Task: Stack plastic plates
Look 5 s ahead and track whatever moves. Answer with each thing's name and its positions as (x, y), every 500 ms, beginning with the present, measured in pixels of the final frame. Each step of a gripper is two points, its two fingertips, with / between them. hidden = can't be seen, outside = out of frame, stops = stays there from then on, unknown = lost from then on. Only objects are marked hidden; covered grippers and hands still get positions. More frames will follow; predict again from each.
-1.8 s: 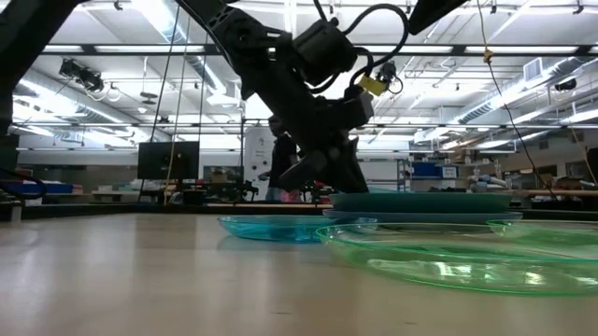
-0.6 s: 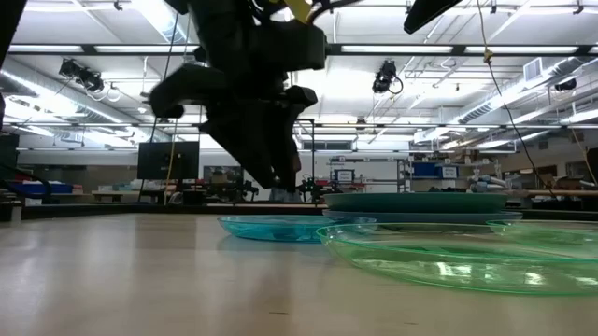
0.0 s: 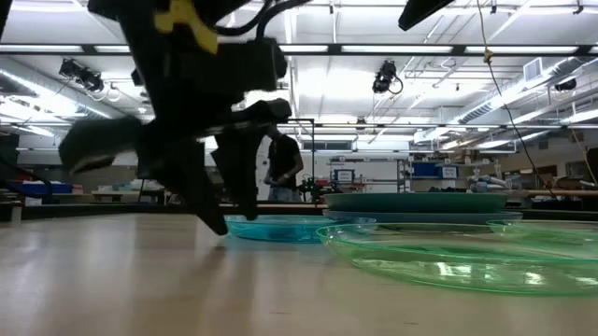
transparent blue plate: (297, 228) (294, 217) (291, 207) (338, 141) (391, 125) hidden hidden hidden hidden hidden hidden
robot's left gripper: (255, 218)/(229, 233) (235, 234)/(233, 235) (229, 197)/(228, 197) (286, 140)/(286, 140) (348, 129)/(348, 129) (370, 185)/(369, 187) (372, 170)/(364, 183) (356, 182)/(342, 194) (318, 178)/(305, 179) (275, 160)/(256, 152) (268, 154)/(257, 135)
robot's right gripper: (402, 26)/(402, 31) (402, 25)/(403, 31) (415, 27)/(416, 35) (452, 57)/(453, 62) (455, 46)/(457, 53) (449, 42)/(452, 49) (446, 42)/(449, 49) (443, 55)/(446, 60) (451, 67)/(443, 73) outside/(588, 180) outside

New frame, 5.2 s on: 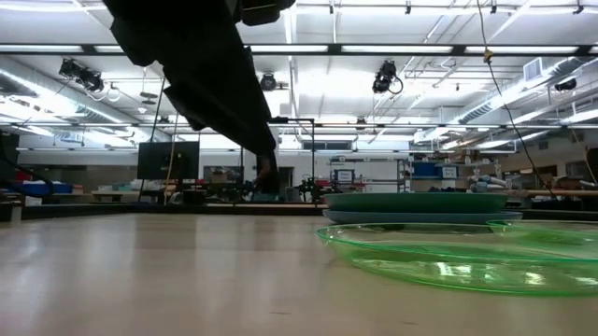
transparent green plate: (563, 234) (563, 234) (566, 222) (565, 174) (513, 173) (461, 172) (426, 178) (404, 186) (404, 189) hidden hidden
robot's left gripper: (268, 151)/(264, 127) (316, 106)/(325, 66) (365, 40)/outside (373, 29)/outside (391, 9)/outside (339, 57)/(342, 38) (350, 44)/(353, 31) (350, 29)/(353, 12) (354, 26)/(356, 10) (365, 31)/(367, 13) (334, 18)/outside
robot's right gripper: outside outside outside outside (486, 118)/(484, 116) (444, 150)/(443, 149) (454, 175)/(453, 174) (431, 181)/(430, 180) (437, 185)/(434, 183) (442, 169)/(430, 163) (468, 144)/(451, 147)

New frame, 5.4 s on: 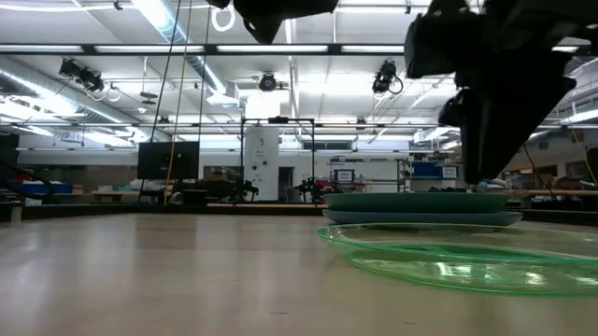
transparent green plate: (486, 259) (486, 259) (498, 258) (481, 251) (452, 221) (399, 154) (405, 168) (412, 183) (418, 194) hidden hidden
robot's left gripper: (335, 4)/outside (251, 19)/outside (239, 27)/(226, 9) outside outside outside outside outside outside (222, 30)/(212, 22) (166, 36)/(155, 23)
robot's right gripper: (484, 176)/(470, 182) (498, 194)/(495, 203) (516, 244)/(513, 245) (461, 236)/(461, 236) (429, 198)/(429, 198) (395, 135)/(395, 135) (397, 147)/(397, 147) (416, 176)/(416, 176) (413, 185)/(416, 189) (406, 147)/(412, 156) (384, 85)/(386, 96)

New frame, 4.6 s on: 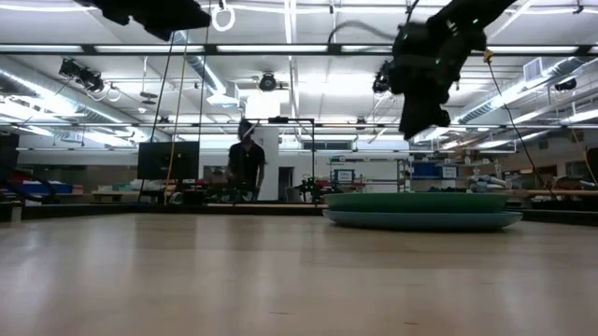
robot's left gripper: (211, 22)/(201, 12) (158, 39)/(147, 26) (144, 46)/(133, 34) (143, 34)/(130, 20) (138, 33)/(126, 19) (142, 46)/(134, 33) stops
robot's right gripper: (400, 134)/(405, 143) (389, 80)/(391, 89) (417, 83)/(417, 91) (433, 77)/(433, 85) (447, 45)/(442, 56) stops

